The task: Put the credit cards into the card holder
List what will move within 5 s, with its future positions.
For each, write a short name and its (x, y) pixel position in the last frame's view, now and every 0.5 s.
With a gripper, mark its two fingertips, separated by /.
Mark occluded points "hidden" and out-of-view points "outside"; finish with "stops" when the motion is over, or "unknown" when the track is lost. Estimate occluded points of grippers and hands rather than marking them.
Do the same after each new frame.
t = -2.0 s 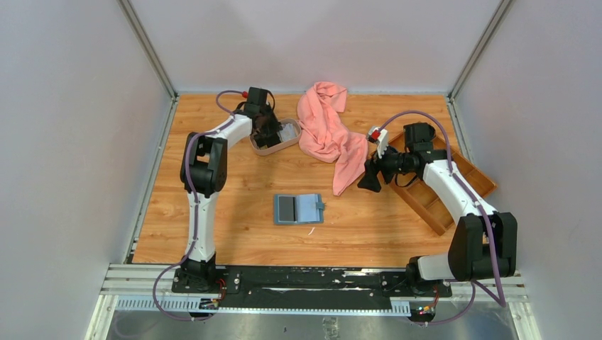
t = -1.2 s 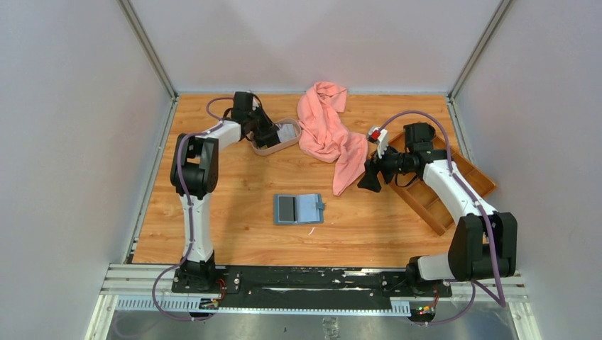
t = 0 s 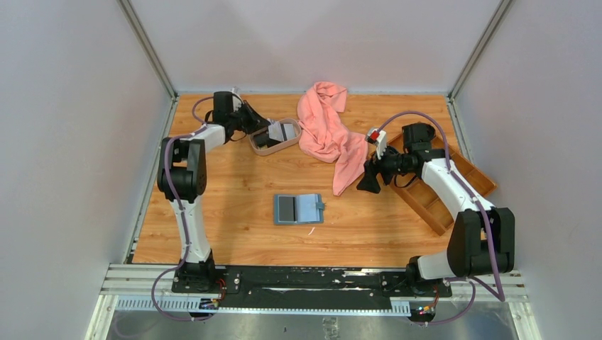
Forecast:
light grey credit card: (276, 131) (278, 132) (290, 144) (304, 163) (318, 182) (325, 192) (325, 199) (322, 219) (321, 221) (320, 221) (306, 211)
robot's left gripper: (269, 123)/(269, 123) (269, 120)/(269, 120) (288, 138)/(288, 138) (310, 173)/(310, 173) (319, 180)/(319, 180) (320, 183)/(321, 183) (295, 188)/(304, 200) (305, 197)/(313, 209) (312, 204)/(316, 210) (317, 209)/(317, 210) (308, 212)/(308, 212)
robot's right gripper: (357, 187)/(366, 173) (355, 188)/(363, 174) (350, 187)/(355, 174) (341, 185)/(344, 176) (332, 187)/(333, 181) (330, 184)/(330, 184) (330, 191)/(330, 191) (324, 209)/(324, 209) (323, 210)/(323, 210) (323, 211)/(323, 211) (328, 213)/(326, 199)

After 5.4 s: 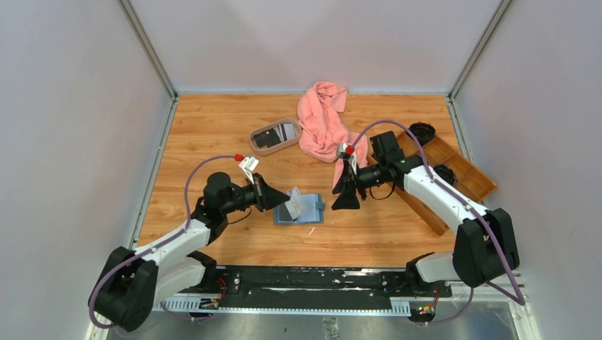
robot's right gripper: (332, 207)/(332, 193) (319, 209)/(320, 206) (312, 213)/(313, 212) (314, 212)/(316, 210) (316, 215)/(318, 213) stops

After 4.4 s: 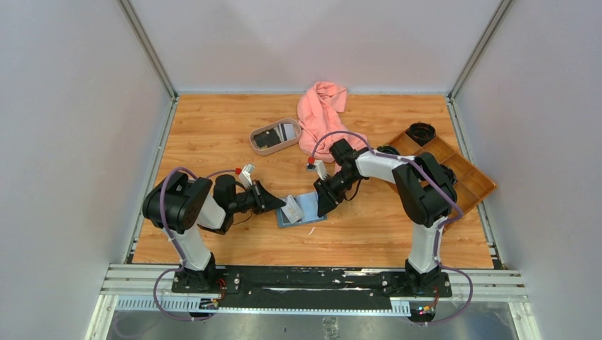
light grey credit card: (292, 209) (295, 209) (297, 209) (299, 209) (300, 209) (301, 209) stops
robot's left gripper: (285, 203)/(285, 203) (289, 205)/(289, 205) (290, 204)/(290, 204) (292, 203)/(292, 203) (293, 204)/(293, 204) (294, 203)/(294, 203) (295, 203)/(295, 203) (295, 202)/(295, 202) (296, 202)/(296, 202) (298, 200)/(298, 200) (298, 200)/(301, 198)

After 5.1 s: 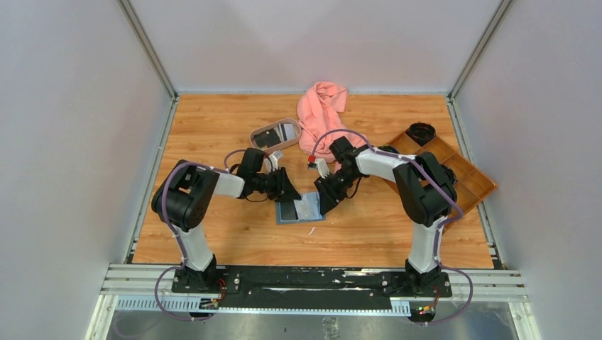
robot's left gripper: (297, 199)/(301, 197) (291, 194)/(298, 192) (291, 199)/(297, 198) (293, 207)/(300, 205) (298, 205)/(305, 203) (303, 202)/(309, 200) (300, 198)/(308, 196) (288, 185)/(296, 187) (259, 178)/(279, 183) (257, 204)/(277, 204) (261, 208)/(280, 206)
robot's right gripper: (321, 214)/(324, 211) (321, 214)/(324, 211) (321, 214)/(324, 211) (321, 214)/(324, 211) (321, 214)/(323, 211) (320, 214)/(323, 211) (327, 205)/(331, 197) (334, 201)/(335, 191) (329, 200)/(328, 187) (320, 197)/(324, 192) (316, 197)/(322, 195)

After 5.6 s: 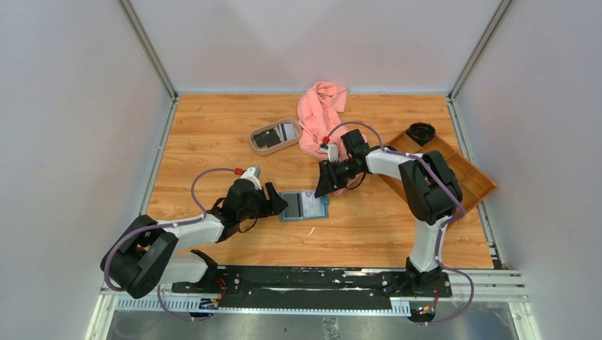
robot's left gripper: (273, 205)/(286, 203) (281, 204)/(290, 203) (283, 206)/(292, 205) (283, 202)/(291, 201) (295, 195)/(306, 194) (298, 197)/(310, 195) (298, 199)/(310, 197) (296, 198)/(310, 197) (292, 199)/(306, 202) (290, 201)/(306, 206) (293, 197)/(310, 203)
robot's right gripper: (315, 196)/(320, 194) (312, 198)/(317, 196) (309, 201)/(313, 199) (312, 205)/(315, 201) (314, 205)/(315, 202) (314, 205)/(314, 204) (313, 205)/(313, 205) stops

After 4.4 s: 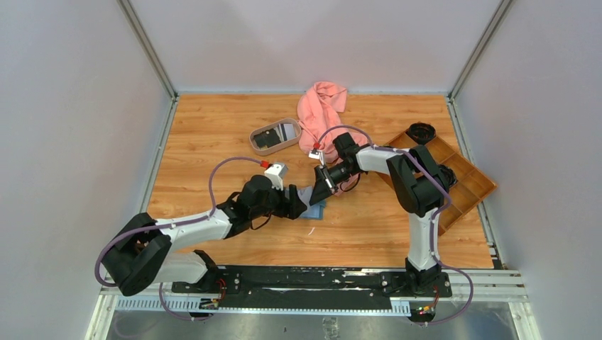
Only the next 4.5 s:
light grey credit card: (305, 199) (305, 199) (305, 199) (305, 198) (304, 198) (303, 197) (300, 196) (298, 193) (296, 193) (291, 188)
robot's left gripper: (290, 201)/(306, 206) (293, 198)/(311, 203) (293, 198)/(310, 204) (294, 199)/(311, 205) (296, 200)/(307, 204) (291, 199)/(301, 202) (285, 199)/(295, 202) (283, 197)/(293, 200) (282, 197)/(293, 200) (274, 190)/(291, 194)
robot's right gripper: (310, 203)/(310, 203) (309, 202)/(310, 202) (309, 203)/(310, 203) (307, 202)/(308, 202) (307, 202)/(307, 202) (307, 202)/(308, 202) (306, 190)/(307, 188) (305, 194)/(306, 192) (302, 197)/(303, 196) (295, 187)/(297, 186)

